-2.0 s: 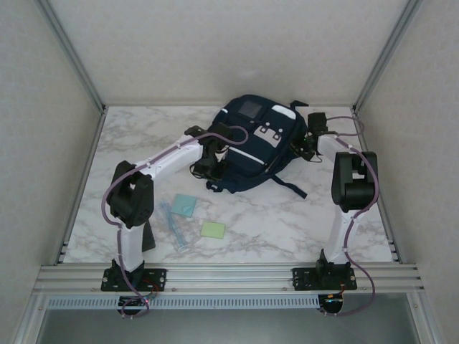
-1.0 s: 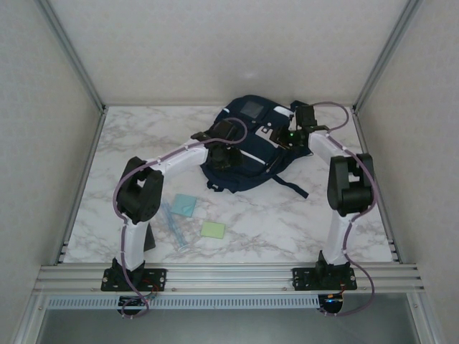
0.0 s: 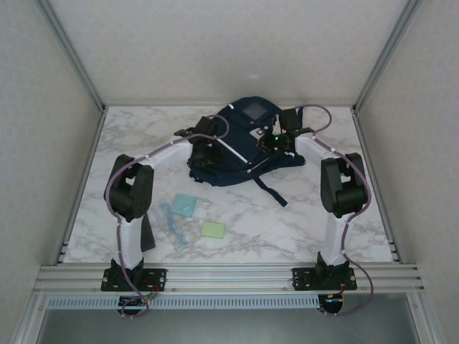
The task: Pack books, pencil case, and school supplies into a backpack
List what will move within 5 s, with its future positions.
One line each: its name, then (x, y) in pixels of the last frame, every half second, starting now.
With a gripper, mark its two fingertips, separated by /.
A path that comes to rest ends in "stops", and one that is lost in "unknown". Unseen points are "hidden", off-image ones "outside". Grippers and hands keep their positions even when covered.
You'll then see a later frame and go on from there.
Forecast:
left gripper: (217, 158)/(213, 166) (233, 161)/(228, 171) (248, 164)/(243, 176) (242, 163)/(238, 175) (232, 161)/(229, 173) (225, 160)/(222, 172) (243, 157)/(241, 169) (253, 158)/(251, 170) (257, 158)/(254, 170) (254, 162)/(252, 171) (256, 158)/(254, 166)
right gripper: (258, 144)/(265, 150) (259, 140)/(264, 146) (259, 135)/(264, 141) (260, 134)/(265, 141) (260, 134)/(266, 141) (261, 133)/(268, 141) (263, 133)/(270, 140) (263, 133)/(270, 140) (262, 132)/(269, 140) (262, 131)/(269, 139) (265, 128)/(271, 136)

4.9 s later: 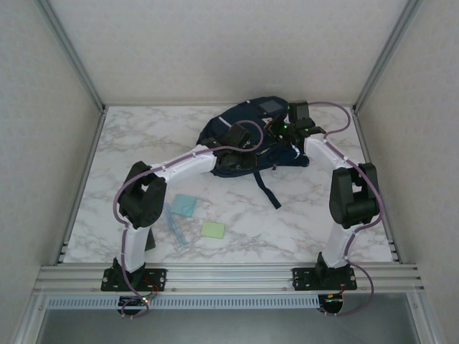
navy backpack: (251, 138) (251, 138) (251, 138) (252, 138) (253, 138) (254, 138) (255, 138) (254, 139) (253, 140) (248, 145) (247, 147)
left gripper: (256, 158)/(254, 166) (257, 156)/(255, 165) (258, 154)/(255, 164) (254, 151)/(251, 162) (252, 149)/(249, 160) (251, 146)/(248, 158) (250, 145)/(248, 156) (244, 151)/(241, 162) (227, 148)/(224, 158) (246, 153)/(243, 166) (257, 157)/(254, 169)
right gripper: (265, 128)/(271, 136) (265, 128)/(271, 136) (265, 128)/(271, 136) (263, 129)/(270, 137) (262, 133)/(270, 142) (260, 140)/(272, 154) (258, 148)/(271, 164) (256, 154)/(265, 164) (260, 155)/(269, 164) (275, 143)/(286, 155) (265, 147)/(278, 164)

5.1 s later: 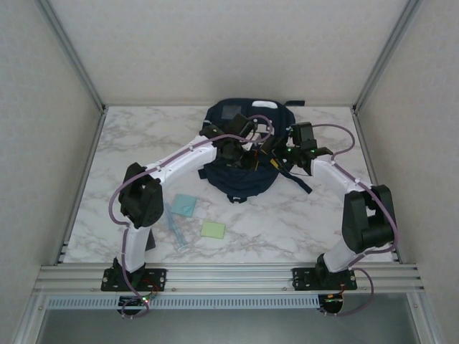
navy backpack: (247, 147) (247, 146) (247, 146) (249, 146) (252, 146) (254, 145) (254, 145) (255, 146) (261, 146) (267, 147) (267, 146)
left gripper: (258, 158)/(255, 170) (258, 159)/(255, 171) (255, 162)/(252, 174) (252, 161)/(249, 173) (249, 155)/(246, 168) (249, 151)/(246, 164) (240, 155)/(238, 168) (232, 158)/(230, 170) (244, 162)/(240, 173) (256, 166)/(250, 177) (259, 167)/(253, 178)
right gripper: (261, 149)/(275, 166) (259, 156)/(275, 173) (258, 159)/(272, 172) (264, 154)/(277, 166) (273, 143)/(290, 160) (279, 146)/(299, 168) (250, 159)/(267, 179) (244, 160)/(259, 178) (257, 151)/(270, 165) (271, 142)/(280, 152) (271, 138)/(281, 148)

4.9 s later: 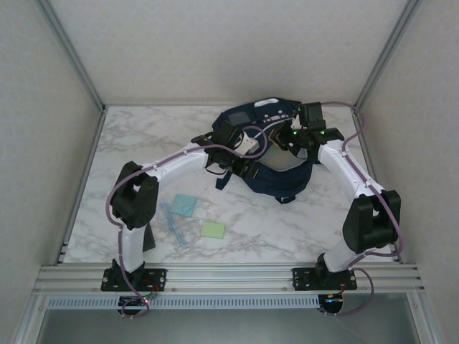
black pencil case: (139, 225) (139, 225) (139, 225) (139, 225) (139, 225) (139, 225) (140, 224) (142, 223) (142, 216) (163, 188) (181, 169)
left gripper: (259, 168)/(252, 178) (259, 165)/(254, 175) (257, 163)/(252, 172) (243, 155)/(238, 164) (216, 146)/(215, 156) (191, 152)/(193, 166) (172, 168)/(170, 183) (157, 192)/(147, 203) (146, 201)/(132, 210) (165, 174)/(154, 183) (183, 154)/(172, 163)
right gripper: (271, 138)/(281, 148) (271, 138)/(281, 148) (271, 137)/(281, 148) (271, 137)/(281, 147) (265, 141)/(273, 152) (247, 153)/(251, 163) (240, 158)/(242, 168) (241, 158)/(243, 168) (240, 157)/(241, 168) (216, 163)/(218, 175) (195, 169)/(197, 181)

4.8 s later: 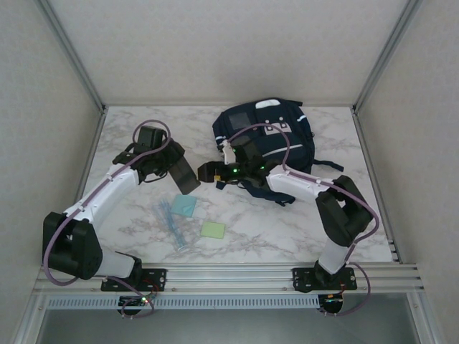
black pencil case: (180, 169) (184, 169) (211, 159) (264, 156) (313, 162) (318, 163) (312, 159) (292, 146) (279, 134) hidden hidden
left gripper: (181, 156)/(170, 164) (185, 152)/(175, 162) (194, 135)/(193, 148) (231, 143)/(230, 156) (276, 168)/(267, 179) (281, 175)/(272, 183) (276, 161)/(270, 168) (271, 138)/(267, 148) (267, 124)/(264, 134) (266, 122)/(263, 133) (263, 133)/(260, 145)
right gripper: (199, 168)/(201, 181) (188, 171)/(190, 182) (210, 164)/(212, 176) (260, 162)/(263, 174) (305, 166)/(310, 178) (313, 169)/(318, 180) (307, 165)/(313, 176) (284, 153)/(292, 163) (271, 140)/(278, 149) (273, 130)/(283, 146) (280, 142)/(293, 157)

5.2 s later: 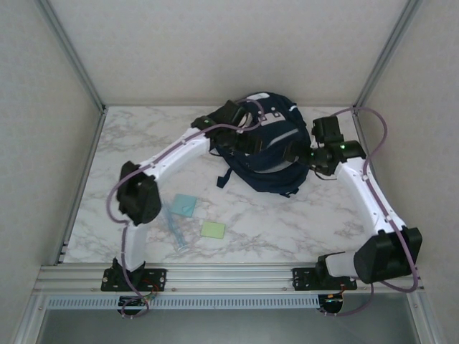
clear packet of blue pens: (171, 224) (171, 224) (172, 224) (171, 222) (166, 210) (165, 194) (182, 163) (189, 167) (216, 161) (286, 157) (330, 157)
teal sticky note pad: (184, 205) (184, 205) (184, 205) (184, 204) (185, 199) (186, 195) stops
left gripper: (261, 140)/(258, 154) (209, 160)/(206, 176) (177, 192)/(161, 205) (173, 196)/(147, 213) (169, 182)/(154, 193) (167, 166)/(161, 172) (174, 138)/(169, 145) (184, 137)/(177, 145) (205, 130)/(205, 144) (251, 148)/(249, 161) (280, 163)/(273, 174)
right gripper: (285, 152)/(296, 163) (264, 169)/(273, 182) (252, 172)/(262, 183) (250, 171)/(260, 183) (243, 169)/(249, 181) (232, 166)/(235, 179) (207, 161)/(211, 173) (201, 163)/(203, 173) (218, 159)/(219, 167) (285, 157)/(288, 164) (326, 158)/(331, 164)

